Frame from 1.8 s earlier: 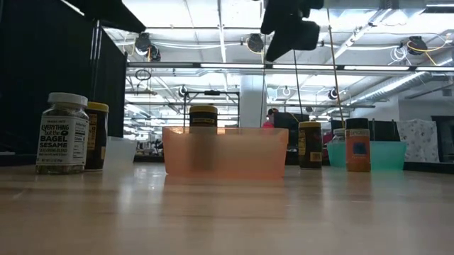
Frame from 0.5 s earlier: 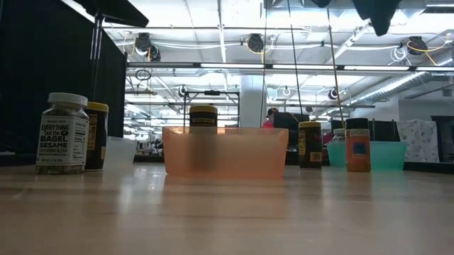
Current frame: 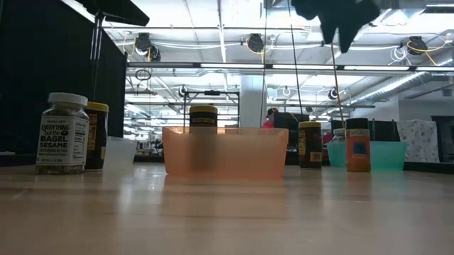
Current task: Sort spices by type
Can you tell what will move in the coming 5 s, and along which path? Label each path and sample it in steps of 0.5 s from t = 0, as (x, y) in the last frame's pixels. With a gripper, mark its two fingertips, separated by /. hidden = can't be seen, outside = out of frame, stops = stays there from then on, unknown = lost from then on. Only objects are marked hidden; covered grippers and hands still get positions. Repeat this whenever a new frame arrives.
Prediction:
orange spice bottle with black cap: (358, 145) (358, 145) (358, 145) (358, 145) (358, 145) (358, 145) (357, 142) (297, 77) (226, 47) (197, 43) (190, 41)
robot's left gripper: (146, 22)/(148, 19) (145, 23)/(147, 21) (144, 25)/(146, 23) (145, 23)/(147, 21) (146, 21)/(148, 19) (146, 21)/(148, 19) (147, 21)/(148, 19) (167, 26)/(169, 24) (182, 34)/(185, 34) (182, 49)/(186, 50) (186, 55)/(188, 58)
robot's right gripper: (331, 46)/(345, 53) (328, 76)/(341, 79) (362, 98)/(376, 99) (350, 115)/(365, 117) (344, 116)/(367, 120) (345, 128)/(367, 128) (349, 126)/(361, 126) (298, 40)/(308, 49) (224, 32)/(232, 43) (199, 25)/(208, 36) (199, 24)/(207, 36)

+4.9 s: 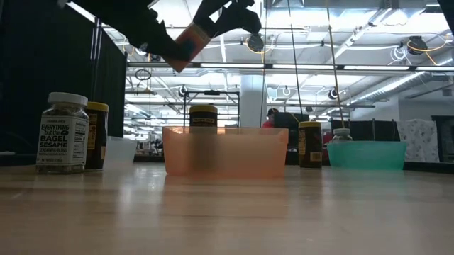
orange spice bottle with black cap: (190, 44) (191, 23) hidden hidden (185, 1) (201, 4) (216, 7) (217, 9) (216, 10) (215, 11) (209, 17)
robot's left gripper: (186, 55)/(188, 58) (188, 53)/(189, 54) outside outside outside outside (179, 10)/(180, 2) outside outside outside outside
robot's right gripper: (199, 24)/(207, 36) outside/(219, 14) outside outside outside outside (210, 5)/(216, 3) (211, 7)/(217, 4) (210, 7)/(216, 4) (210, 7)/(216, 5) (208, 4)/(221, 1)

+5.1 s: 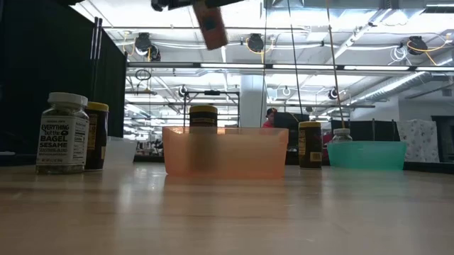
orange spice bottle with black cap: (209, 18) (177, 55) (147, 86) (126, 107) (121, 121) (121, 130) (122, 136) (122, 140) stops
robot's left gripper: outside (179, 41)/(187, 39) (144, 79)/(153, 78) (123, 98)/(135, 97) (115, 109)/(129, 109) (117, 119)/(130, 119) (121, 124)/(134, 125) (119, 125)/(133, 126) (117, 126)/(133, 127) (124, 100)/(139, 99) (149, 70)/(159, 61)
robot's right gripper: (209, 4)/(222, 0) (233, 25)/(243, 23) (236, 65)/(245, 63) (232, 61)/(241, 60) (233, 61)/(242, 60) (233, 62)/(242, 60) (233, 62)/(242, 61) (233, 62)/(242, 61) (233, 62)/(242, 61) (233, 62)/(242, 61) (235, 36)/(243, 37)

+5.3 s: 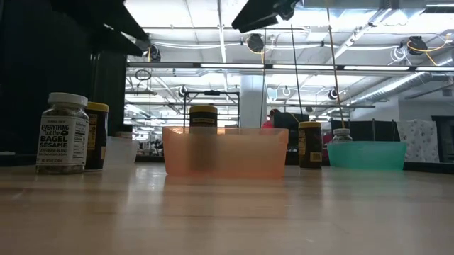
dark spice jar with yellow lid: (91, 137) (91, 137) (91, 137) (91, 137) (91, 137) (91, 137) (97, 136) (103, 136) stops
robot's left gripper: (142, 53)/(146, 38) (91, 80)/(93, 80) (87, 91)/(87, 91) (91, 101)/(91, 101) (98, 102)/(98, 102) (94, 101)/(94, 101) (99, 108)/(99, 108) (110, 104)/(111, 104) (115, 75)/(111, 75) (117, 80)/(106, 77) (121, 79)/(112, 69)

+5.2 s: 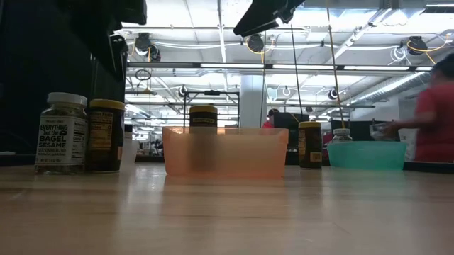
dark spice jar with yellow lid: (105, 136) (105, 136) (105, 136) (105, 136) (105, 136) (105, 136) (105, 136) (105, 136) (122, 111) (150, 69) (176, 51)
robot's left gripper: (119, 81)/(111, 72) (119, 81)/(109, 72) (118, 81)/(108, 71) (119, 83)/(106, 69) (113, 90)/(101, 76) (116, 112)/(98, 104) (116, 113)/(101, 108) (115, 112)/(103, 108) (116, 111)/(106, 108) (139, 58)/(131, 47) (184, 32)/(177, 17)
robot's right gripper: (235, 33)/(242, 35) (235, 33)/(242, 35) (235, 33)/(242, 35) (235, 33)/(242, 35) (236, 33)/(242, 35) (236, 34)/(242, 35) (237, 35)/(243, 36) (237, 35)/(243, 36) (237, 35)/(243, 36) (246, 45)/(251, 43) (290, 36)/(294, 40)

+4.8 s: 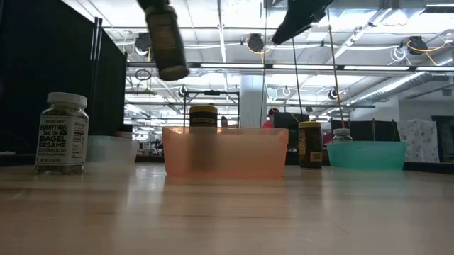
dark spice jar with yellow lid: (167, 43) (190, 64) (214, 85) (224, 106) (226, 128) (231, 135) (231, 136) (231, 136) (231, 136) (232, 135) (236, 138)
robot's left gripper: (166, 27)/(161, 12) (205, 42)/(200, 29) (225, 64)/(222, 56) (228, 87)/(227, 81) (226, 103)/(226, 101) (232, 108)/(231, 107) (233, 108)/(232, 107) (232, 108)/(231, 107) (232, 107)/(231, 107) (234, 107)/(232, 106) (236, 107)/(234, 104)
robot's right gripper: (273, 43)/(277, 43) (302, 38)/(308, 44) (296, 51)/(303, 54) (300, 52)/(306, 55) (299, 52)/(305, 55) (298, 52)/(305, 55) (298, 52)/(305, 55) (300, 64)/(306, 65) stops

